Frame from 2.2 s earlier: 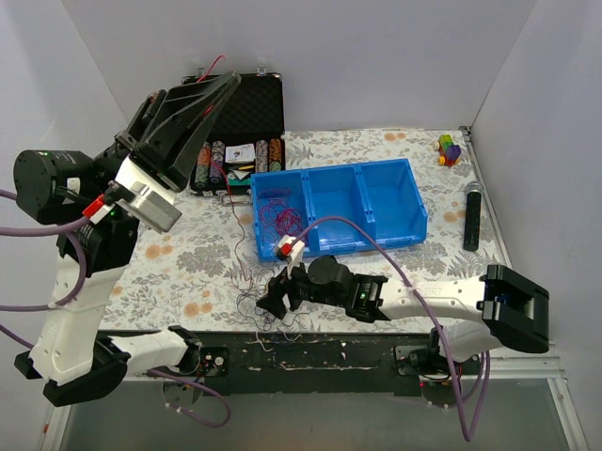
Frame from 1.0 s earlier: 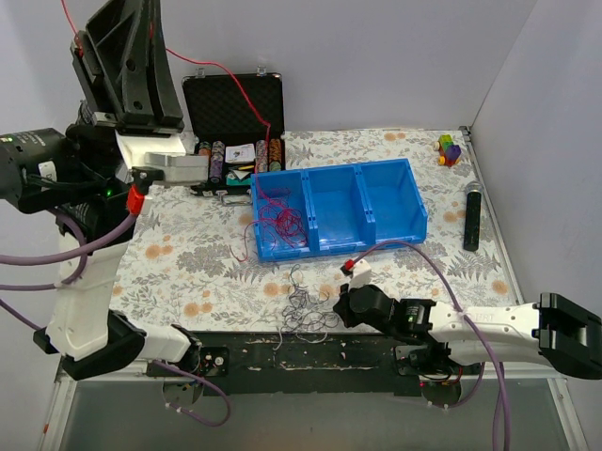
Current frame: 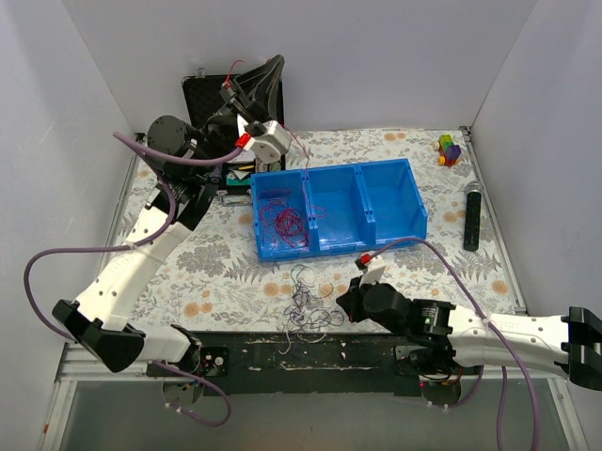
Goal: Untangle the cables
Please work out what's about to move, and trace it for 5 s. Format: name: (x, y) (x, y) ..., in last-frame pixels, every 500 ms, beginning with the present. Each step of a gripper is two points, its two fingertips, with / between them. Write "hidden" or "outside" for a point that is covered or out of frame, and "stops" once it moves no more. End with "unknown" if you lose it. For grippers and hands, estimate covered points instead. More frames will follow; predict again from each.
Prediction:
red cable: (292, 148) (277, 162) (278, 180) (280, 209) (280, 223) (281, 226) (281, 226) (281, 223) stops
white cable: (313, 316) (313, 316) (313, 316) (313, 316) (313, 316) (313, 316) (313, 316) (312, 303) (312, 291) (313, 283) (317, 270)
robot's left gripper: (281, 56)/(283, 58) (294, 50)/(296, 52) (289, 85)/(290, 86) (293, 154)/(294, 156) (296, 192)/(297, 194) (302, 213)/(302, 214) (299, 186)/(308, 214) (280, 190)/(289, 224) (295, 242)/(296, 276) (313, 250)/(313, 276) (317, 271)/(316, 273)
robot's right gripper: (338, 299)/(338, 299) (340, 300)/(340, 300) (340, 299)/(340, 299) (342, 298)/(342, 298) (344, 299)/(344, 299) (347, 297)/(347, 297) (347, 297)/(347, 297) (345, 287)/(345, 287) (327, 274)/(327, 274) (317, 268)/(317, 268) (324, 249)/(324, 249)

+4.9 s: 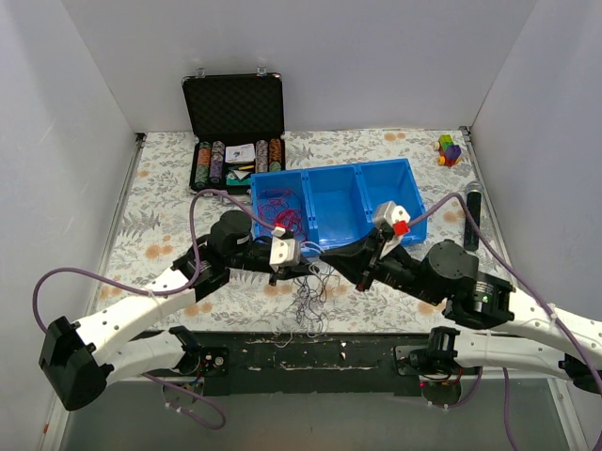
white cable: (314, 272) (333, 252) (347, 249) (316, 280) (322, 265) (321, 256) (331, 252) (314, 218) (311, 207) (314, 188) (320, 175)
thin purple cable: (309, 293) (304, 297) (302, 300) (300, 300) (301, 302) (301, 303) (305, 297) (309, 292) (306, 290) stops
robot's left gripper: (318, 270)/(318, 273) (306, 274)/(306, 277) (293, 270)/(293, 273) (312, 242)/(313, 247) (310, 252)/(308, 282) (326, 264)/(322, 287) (330, 246)/(329, 249) (331, 203)/(331, 206) (334, 190)/(334, 193) (332, 166)/(332, 169) (346, 157)/(347, 160)
robot's right gripper: (321, 254)/(321, 254) (359, 221)/(359, 221) (374, 218)/(374, 218) (330, 258)/(330, 258) (336, 236)/(336, 236) (330, 229)/(330, 229) (353, 231)/(353, 231) (323, 280)/(344, 259) (296, 288)/(315, 267) (326, 293)/(326, 293) (318, 290)/(338, 274)

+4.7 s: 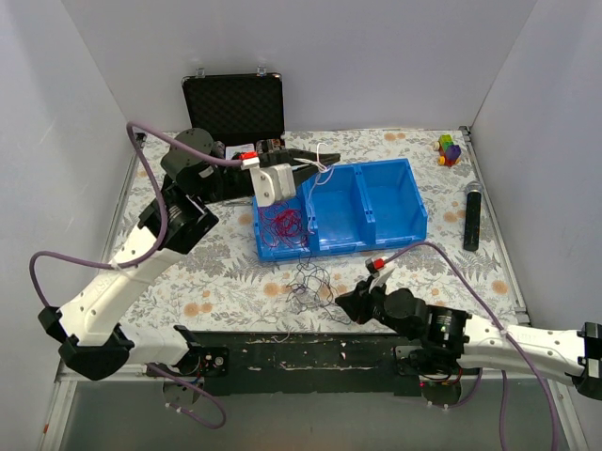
white cable: (317, 176) (322, 175) (310, 170) (326, 180) (351, 198) (352, 217) (332, 225) stops
white cable: (299, 310) (299, 310) (299, 310) (308, 312) (318, 315) stops
white cable: (309, 297) (309, 297) (309, 297) (321, 301) (335, 306) stops
thin purple cable: (309, 285) (309, 287) (309, 289) (327, 294) (346, 297) stops
thin black cable: (319, 293) (319, 295) (320, 297) (336, 292) (353, 287) stops
robot's left gripper: (340, 156)/(340, 159) (346, 157)/(346, 160) (339, 151)/(339, 154) (357, 140)/(358, 143) (370, 170)/(371, 171) (350, 177)/(360, 200) (338, 165)/(349, 190) (326, 264)/(320, 288) (321, 269)/(322, 281) (313, 271)/(318, 281) (312, 281)/(315, 286)
robot's right gripper: (335, 299)/(339, 296) (299, 275)/(320, 255) (313, 253)/(313, 253) (352, 278)/(352, 278) (368, 271)/(368, 271) (370, 269)/(370, 269) (366, 270)/(366, 270) (372, 274)/(372, 274) stops

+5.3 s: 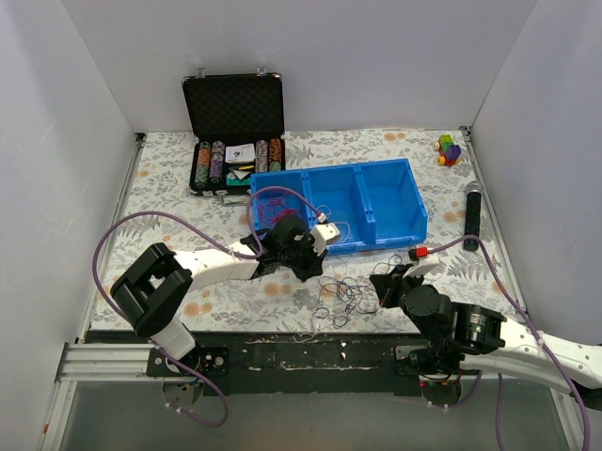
white cable: (320, 308) (330, 243) (341, 174) (344, 111) (335, 102) (330, 99) (323, 96) (320, 85) (380, 76) (373, 133) (355, 149)
thin purple cable: (346, 298) (348, 295) (350, 292) (351, 287) (346, 287) (344, 289) (345, 289) (352, 289) (356, 291) stops
thin black cable: (357, 287) (359, 288) (361, 290) (362, 292) (359, 294) (357, 299) (358, 301) (361, 296) stops
robot's left gripper: (321, 272)/(322, 273) (344, 231)/(344, 233) (332, 153)/(332, 157) (295, 54)/(298, 58) (288, 34)/(291, 38) (298, 47)/(302, 50) (290, 41)/(293, 45) outside (360, 42)/(362, 44) (360, 105)/(361, 107) (341, 120)/(342, 122)
robot's right gripper: (372, 276)/(372, 276) (369, 281)/(369, 281) (362, 287)/(362, 287) (362, 296)/(362, 296) (350, 287)/(366, 282) (328, 271)/(350, 258) (328, 264)/(328, 264) (358, 293)/(358, 293) (362, 284)/(362, 284) (369, 280)/(369, 280) (372, 281)/(372, 281)

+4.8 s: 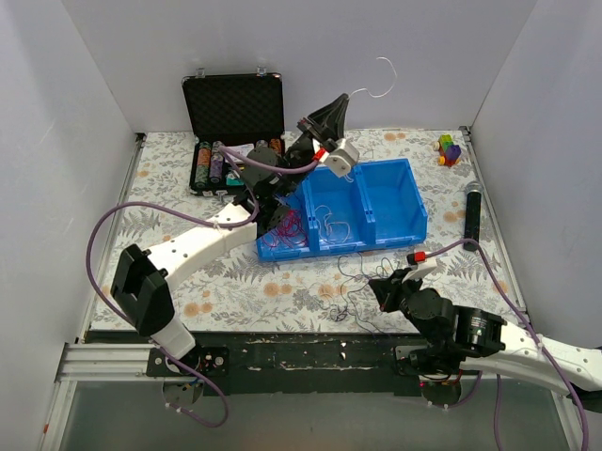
white cable: (364, 117) (337, 210) (335, 219) (336, 221) (334, 216) stops
white cable: (336, 309) (336, 309) (336, 309) (336, 309) (336, 309) (336, 309) (336, 309) (336, 309) (335, 303) (330, 266) (323, 236)
thin purple cable: (357, 290) (357, 290) (357, 290) (357, 290) (357, 290) (357, 290) (357, 290) (357, 290) (355, 290) (341, 290) (331, 284)
thin black cable: (363, 292) (363, 292) (363, 292) (363, 292) (363, 292) (363, 292) (363, 292) (363, 292) (362, 292) (353, 294) (345, 297)
robot's left gripper: (346, 96)/(348, 98) (331, 159)/(332, 161) (327, 192)/(328, 194) (328, 177)/(332, 197) (328, 158)/(339, 194) (319, 254)/(311, 291) (323, 276)/(311, 305) (318, 299)/(316, 303) (320, 290)/(319, 291) (330, 231)/(329, 233) (316, 216)/(315, 218)
robot's right gripper: (371, 281)/(371, 281) (373, 280)/(373, 280) (375, 279)/(375, 279) (376, 279)/(376, 279) (375, 280)/(375, 280) (373, 282)/(373, 282) (371, 284)/(371, 284) (372, 284)/(372, 284) (372, 284)/(372, 284) (360, 286)/(369, 284) (334, 277)/(350, 268)

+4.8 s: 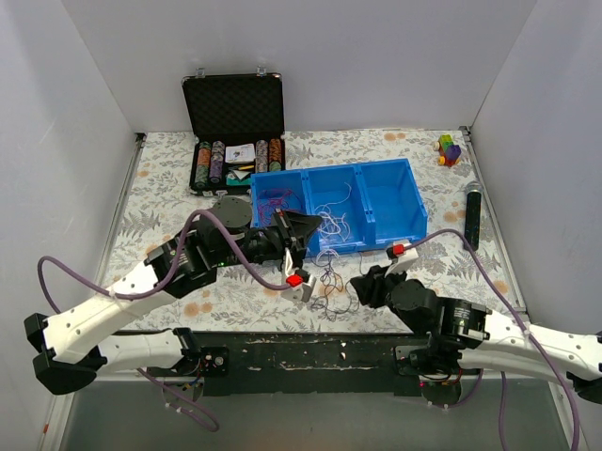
white cable: (327, 246) (318, 224) (315, 225) (318, 215) (337, 146) (349, 73) (350, 23) (386, 166) (339, 203) (335, 219) (337, 222)
thin purple cable: (334, 289) (327, 277) (324, 281) (325, 278) (334, 285) (341, 292) (342, 293) stops
thin black cable: (349, 295) (341, 299) (334, 304) (337, 303) (344, 301) (350, 297) (353, 294) stops
robot's left gripper: (322, 220)/(321, 222) (311, 211)/(310, 213) (310, 209)/(310, 210) (313, 203)/(312, 205) (318, 128)/(318, 129) outside outside (351, 130)/(351, 132) (342, 151)/(343, 153) (331, 159)/(332, 161) (337, 165)/(345, 193)
robot's right gripper: (351, 279)/(362, 276) (317, 281)/(332, 267) (308, 270)/(324, 256) (304, 260)/(304, 260) (342, 292)/(342, 292) (353, 303)/(353, 303) (356, 306)/(356, 306) (356, 300)/(356, 300) stops

